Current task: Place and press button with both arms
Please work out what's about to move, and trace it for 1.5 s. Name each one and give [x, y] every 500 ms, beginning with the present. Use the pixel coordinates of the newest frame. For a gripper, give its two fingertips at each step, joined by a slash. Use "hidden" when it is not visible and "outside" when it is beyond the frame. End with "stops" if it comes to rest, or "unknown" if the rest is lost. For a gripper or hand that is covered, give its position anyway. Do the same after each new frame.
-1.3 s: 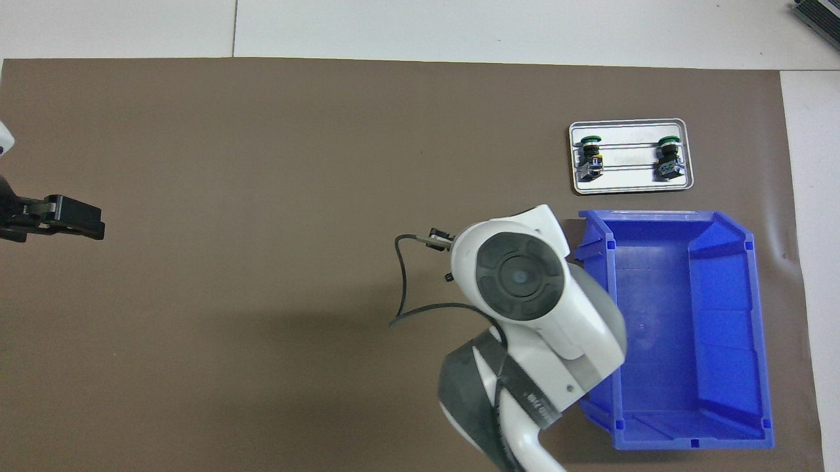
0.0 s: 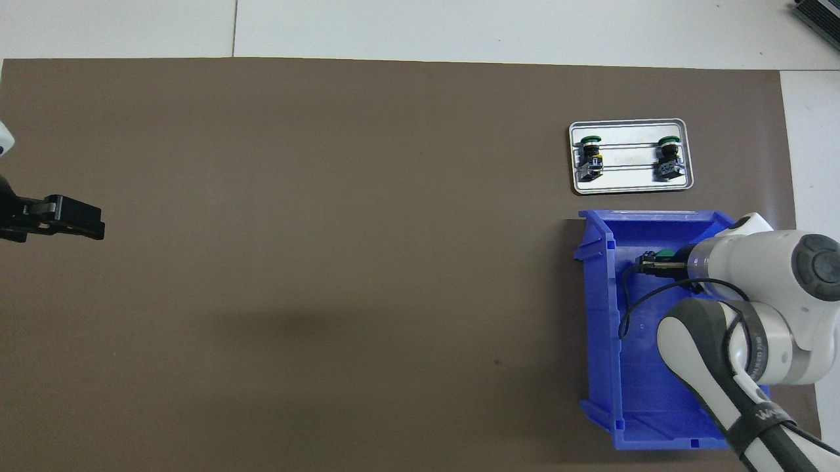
robot's right gripper: [660, 276]/[637, 274] [696, 261]/[645, 256] [787, 230]/[721, 223] outside/[792, 214]

